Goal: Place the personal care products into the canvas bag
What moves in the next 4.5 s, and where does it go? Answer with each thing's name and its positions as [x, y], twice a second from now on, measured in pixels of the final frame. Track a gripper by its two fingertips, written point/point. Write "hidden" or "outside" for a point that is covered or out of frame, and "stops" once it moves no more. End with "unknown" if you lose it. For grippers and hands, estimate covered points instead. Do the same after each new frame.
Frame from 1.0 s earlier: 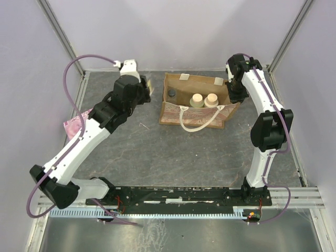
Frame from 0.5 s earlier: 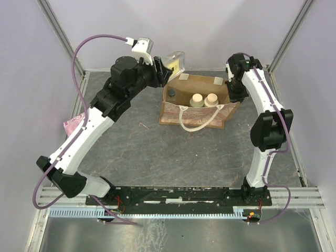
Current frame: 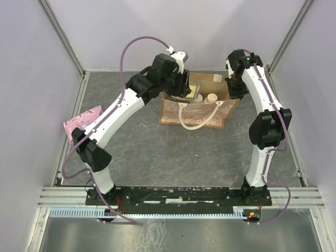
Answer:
clear bottle with yellow label: [188, 91] [190, 98] [180, 101] [181, 103] hidden hidden [182, 101] stops
robot's left gripper: [181, 88]/[190, 91] [184, 93]/[193, 96] [176, 98]/[186, 102] [174, 100]/[183, 104] [177, 104]/[186, 108] [179, 96]/[195, 102] [170, 67]/[188, 73] [131, 74]/[150, 74] [124, 82]/[143, 80] [123, 81]/[142, 79]
robot's right gripper: [234, 103]/[234, 103] [231, 99]/[231, 99] [229, 100]/[229, 100] [229, 101]/[229, 101] [228, 101]/[228, 101] [227, 101]/[227, 101] [225, 100]/[228, 100] [220, 97]/[229, 96] [224, 90]/[238, 88] [230, 86]/[248, 83]

